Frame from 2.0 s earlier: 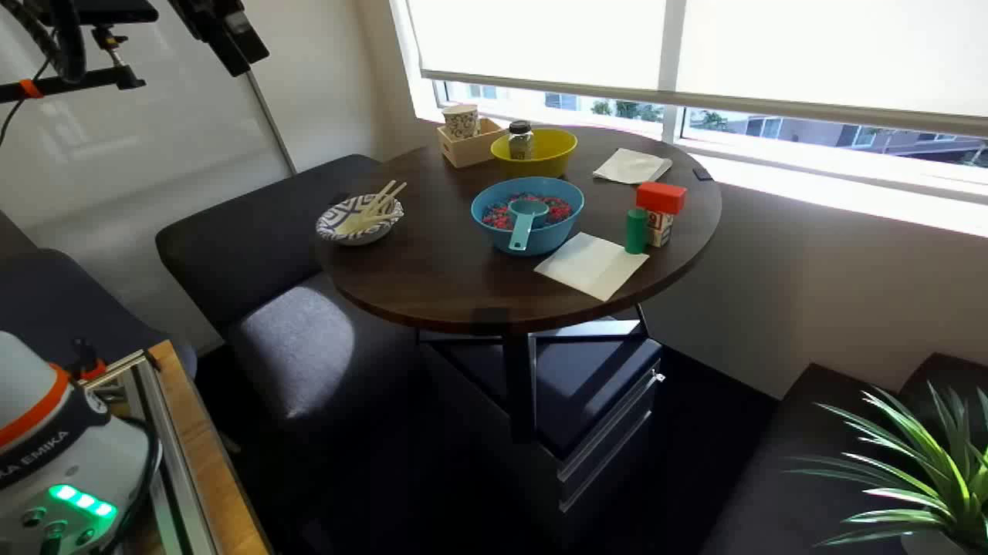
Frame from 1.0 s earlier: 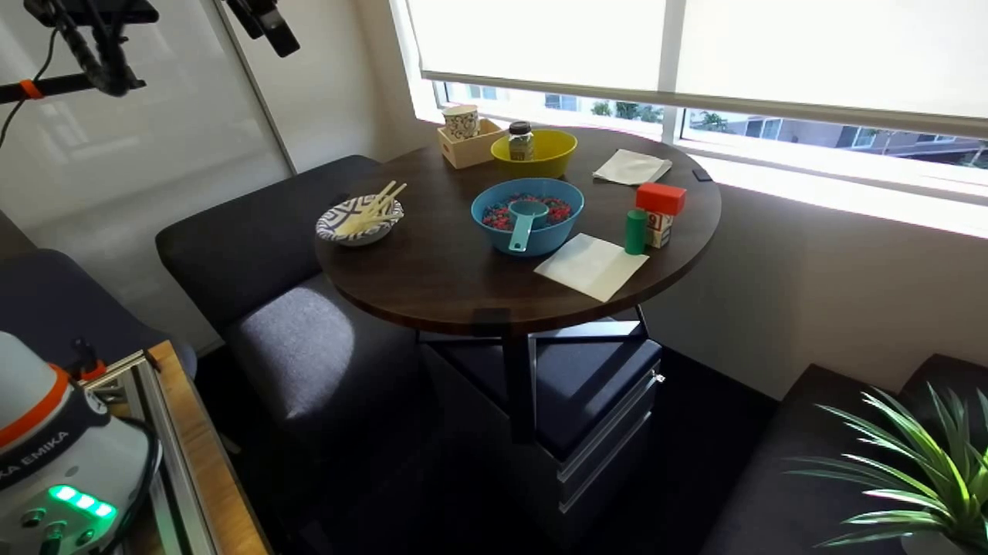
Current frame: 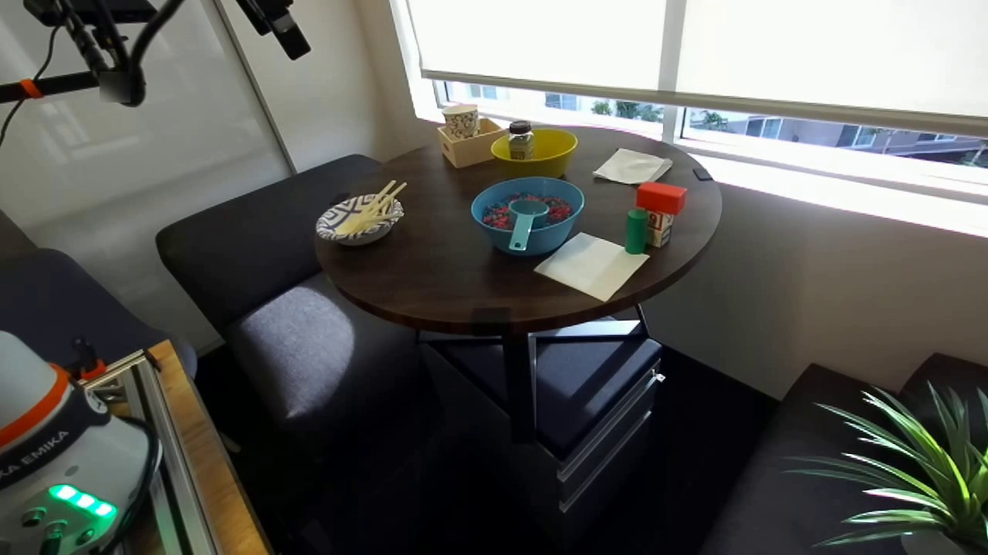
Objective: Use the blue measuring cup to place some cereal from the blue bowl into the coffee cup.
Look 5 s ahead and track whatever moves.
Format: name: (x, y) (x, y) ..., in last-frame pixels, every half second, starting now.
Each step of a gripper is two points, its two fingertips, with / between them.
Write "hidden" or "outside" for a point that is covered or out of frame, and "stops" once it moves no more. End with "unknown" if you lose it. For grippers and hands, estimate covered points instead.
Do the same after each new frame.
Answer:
gripper: (301, 56)/(271, 35) (321, 92)/(288, 62) (378, 181)/(343, 130) (372, 171)/(339, 116) (405, 215)/(389, 144) (429, 227)/(421, 159) (466, 247)/(470, 180) (494, 275)/(505, 213) (503, 269)/(512, 208) (510, 267)/(514, 206) (514, 269)/(512, 208)

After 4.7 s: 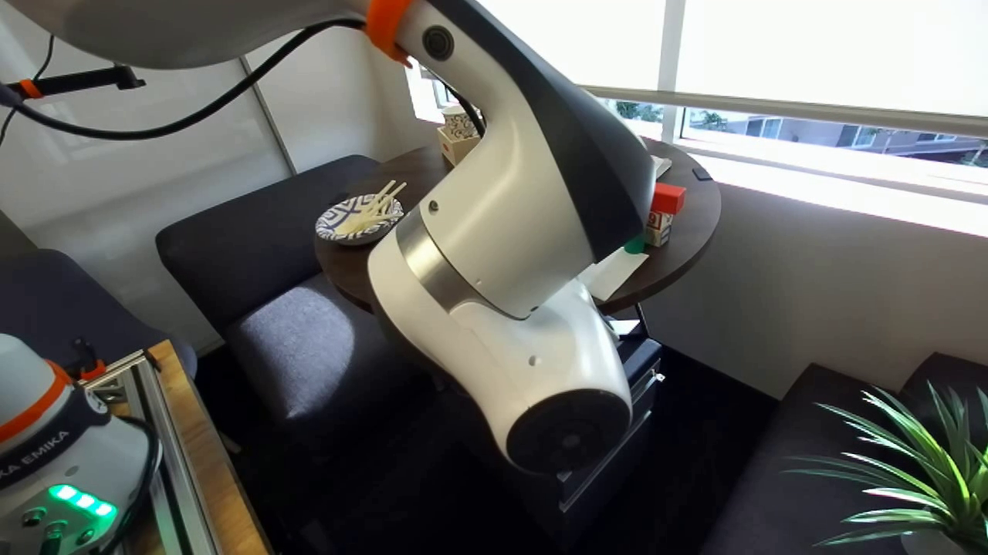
gripper: (511, 268)/(514, 207) (520, 265)/(513, 205) (525, 245)/(517, 204) (526, 260)/(519, 221) (519, 267)/(513, 230) (498, 254)/(491, 214) (498, 246)/(492, 212) (507, 247)/(502, 207) (519, 242)/(516, 215) (521, 227)/(520, 222) (509, 208)/(506, 202)

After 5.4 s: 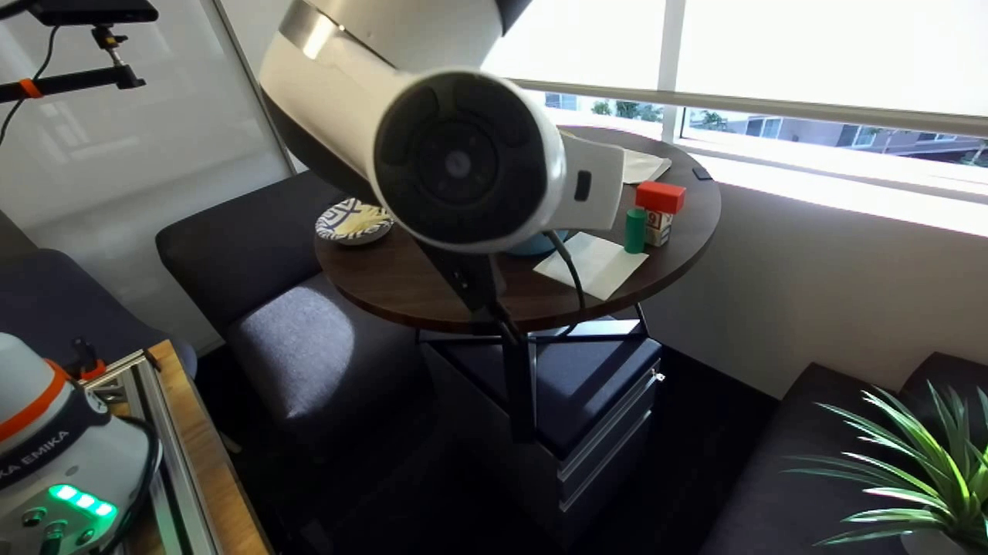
blue measuring cup: hidden hidden hidden (534, 164) (527, 159) (528, 169) (532, 188) (529, 203) (508, 204) (475, 199) (460, 202)
blue bowl of cereal: (528, 216) (528, 216) (528, 216) (528, 216) (528, 216) (528, 216) (528, 216) (523, 215) (504, 214) (472, 210) (470, 211)
gripper: (522, 191)/(518, 185) (527, 164)/(522, 161) (500, 173)/(495, 169) (518, 158)/(512, 156) (496, 151)/(491, 151) (499, 161)/(493, 161) (506, 189)/(501, 190) (507, 213)/(502, 214) (484, 222)/(479, 222) (447, 215)/(442, 213) (417, 204)/(412, 200)

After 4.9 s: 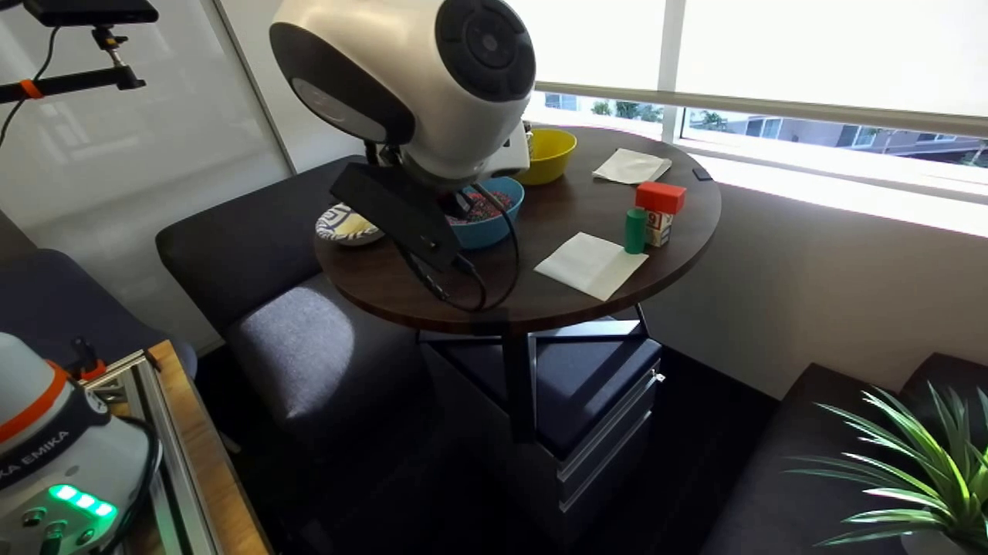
blue measuring cup: (460, 202) hidden hidden (382, 82) (366, 66) hidden hidden hidden (435, 43) (439, 59) (445, 71)
gripper: (419, 204)/(415, 201) (416, 198)/(413, 194) (424, 161)/(421, 156) (370, 96)/(367, 89) (359, 84)/(356, 77) (372, 68)/(369, 61) (367, 20)/(365, 14) (399, 35)/(397, 28) (419, 29)/(417, 24) (425, 43)/(424, 38) (433, 56)/(432, 52)

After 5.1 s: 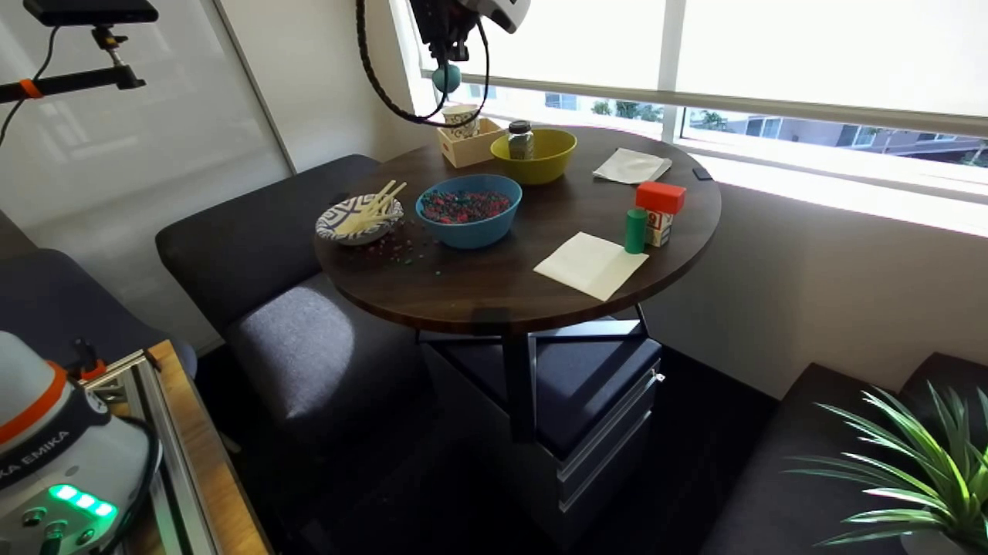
blue measuring cup: (446, 74) (452, 85) (456, 95) (460, 102) (461, 107) (470, 100) (472, 93) (475, 91) (471, 95) (461, 102) (451, 99)
gripper: (435, 59)/(433, 55) (443, 66)/(441, 62) (445, 76)/(444, 72) (450, 88)/(449, 85) (445, 91)/(443, 88) (465, 89)/(461, 87) (458, 84)/(455, 83) (461, 81)/(458, 80) (457, 94)/(453, 93) (444, 96)/(441, 96) (434, 96)/(430, 96)

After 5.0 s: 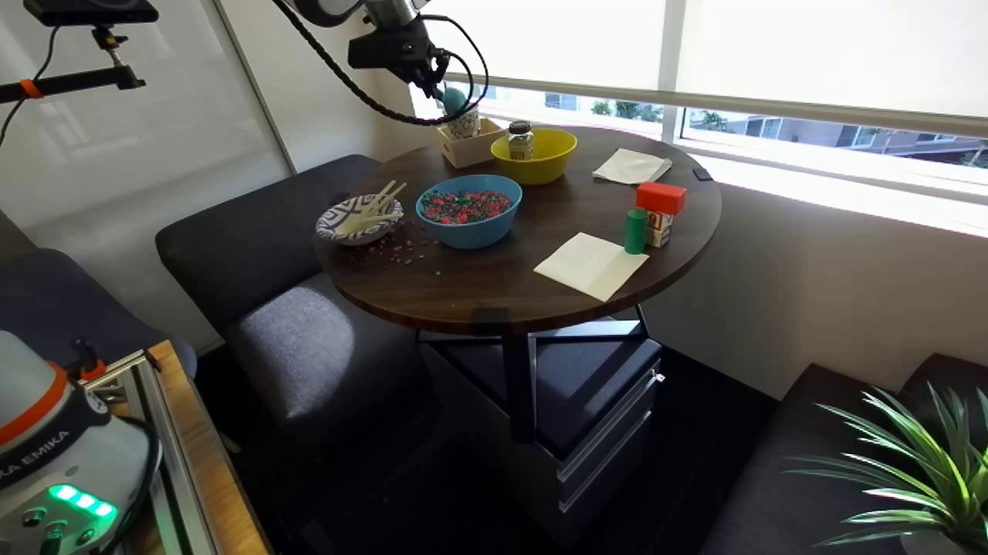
blue measuring cup: (451, 99) (458, 95) (465, 92) (451, 67) (441, 59) (459, 99) (472, 135) (469, 161) (466, 177) (467, 180) (476, 190)
gripper: (434, 96)/(430, 96) (439, 92)/(436, 92) (451, 92)/(448, 94) (432, 85)/(428, 85) (430, 28)/(426, 26) (430, 68)/(426, 64) (441, 127)/(438, 122) (445, 153)/(443, 147) (433, 171)/(431, 166) (433, 173)/(433, 167) (448, 189)/(447, 183)

